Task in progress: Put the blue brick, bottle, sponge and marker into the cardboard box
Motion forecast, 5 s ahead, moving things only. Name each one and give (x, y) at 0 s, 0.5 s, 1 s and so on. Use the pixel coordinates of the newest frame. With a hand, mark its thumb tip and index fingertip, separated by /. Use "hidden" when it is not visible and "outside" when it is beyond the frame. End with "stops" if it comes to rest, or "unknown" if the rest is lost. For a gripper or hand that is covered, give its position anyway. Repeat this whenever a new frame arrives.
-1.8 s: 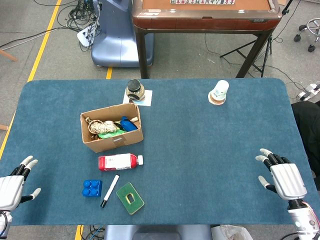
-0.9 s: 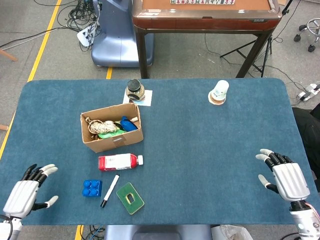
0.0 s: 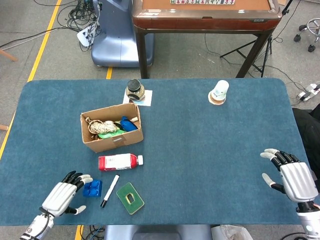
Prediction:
blue toy brick: (93, 188) (93, 188) (93, 188) (93, 189) (89, 186) (79, 169) (83, 144) (91, 129) stops
left robot hand: (86, 206)/(92, 180) (84, 203)/(91, 176) (86, 203)/(92, 176) (89, 200)/(93, 179) (87, 197)/(89, 177) (78, 180)/(78, 159) (83, 156)/(81, 135) (89, 141)/(83, 112) (91, 153)/(86, 118) (89, 174)/(89, 139) (89, 182)/(91, 155)

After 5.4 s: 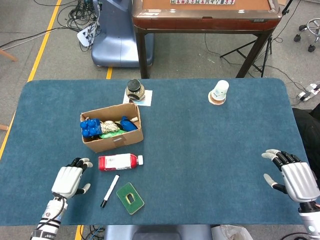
red juice bottle with white label: (119, 162) (119, 162) (119, 162) (119, 162) (119, 162) (119, 162) (120, 163) (119, 162) (111, 161) (103, 150) (100, 132)
left robot hand: (90, 185)/(92, 166) (93, 178)/(94, 160) (97, 177)/(98, 159) (100, 177)/(102, 158) (105, 176)/(107, 155) (107, 174)/(109, 153) (108, 172)/(110, 154) (108, 171)/(109, 154) (100, 171)/(101, 153) (91, 160)/(91, 141) (88, 143)/(87, 123)
right robot hand: (265, 175)/(262, 155) (266, 173)/(265, 154) (268, 173)/(266, 154) (269, 173)/(268, 154) (272, 173)/(272, 153) (276, 172)/(276, 152) (278, 172)/(279, 151) (278, 172)/(279, 151) (277, 172)/(277, 152) (275, 173)/(275, 152) (274, 173)/(274, 152)

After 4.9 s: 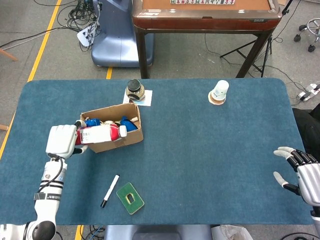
red juice bottle with white label: (98, 134) (105, 120) (116, 118) (118, 116) stops
left robot hand: (87, 146)/(86, 126) (93, 131)/(91, 112) (103, 129)/(102, 109) (106, 127)/(105, 105) (106, 129)/(105, 101) (103, 138)/(105, 113) (103, 160)/(107, 138) (103, 189)/(112, 168) (103, 212)/(120, 191) (104, 217)/(125, 198) (107, 216)/(129, 197)
right robot hand: (274, 173)/(274, 152) (274, 173)/(274, 152) (274, 173)/(274, 152) (274, 173)/(274, 152) (274, 173)/(274, 152) (274, 173)/(274, 152) (273, 173)/(273, 152) (273, 173)/(273, 152) (275, 172)/(275, 152) (280, 171)/(281, 150) (288, 169)/(291, 148)

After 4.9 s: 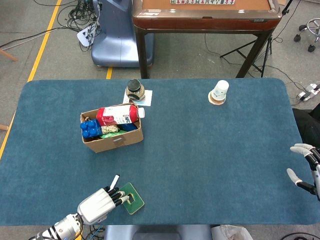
green and yellow sponge: (130, 199) (130, 199) (130, 199) (130, 199) (130, 199) (130, 199) (130, 199) (128, 199) (125, 202) (121, 202) (116, 188)
left robot hand: (106, 216)/(129, 197) (107, 214)/(130, 196) (110, 214)/(129, 199) (112, 213)/(131, 202) (114, 211)/(130, 201) (115, 209)/(130, 198) (116, 208)/(130, 199) (117, 207)/(128, 200) (115, 208)/(126, 201) (113, 207)/(124, 201) (108, 195)/(118, 189)
right robot hand: (287, 169)/(290, 149) (291, 169)/(295, 148) (295, 169)/(299, 148) (294, 169)/(299, 148) (293, 169)/(297, 148) stops

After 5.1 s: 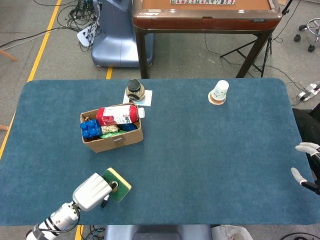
green and yellow sponge: (114, 185) (109, 157) (108, 133) (103, 118) (104, 118) (105, 117) (101, 118) stops
left robot hand: (106, 193)/(117, 185) (101, 166)/(110, 158) (101, 143)/(110, 133) (98, 128)/(106, 117) (100, 128)/(107, 118) (99, 130)/(106, 117) (90, 135)/(99, 120) (86, 148)/(94, 132) (90, 173)/(97, 157) (95, 194)/(102, 177) (103, 203)/(110, 188)

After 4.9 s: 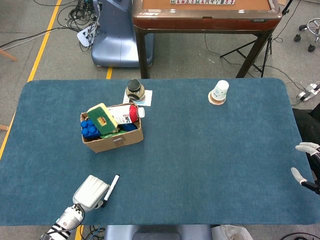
left robot hand: (102, 203)/(109, 188) (105, 205)/(112, 190) (106, 206)/(114, 192) (106, 206)/(112, 192) (101, 202)/(106, 190) (97, 196)/(100, 186) (100, 198)/(105, 184) (106, 198)/(110, 182) (108, 192)/(110, 181) (109, 190)/(110, 182) (109, 190)/(110, 184)

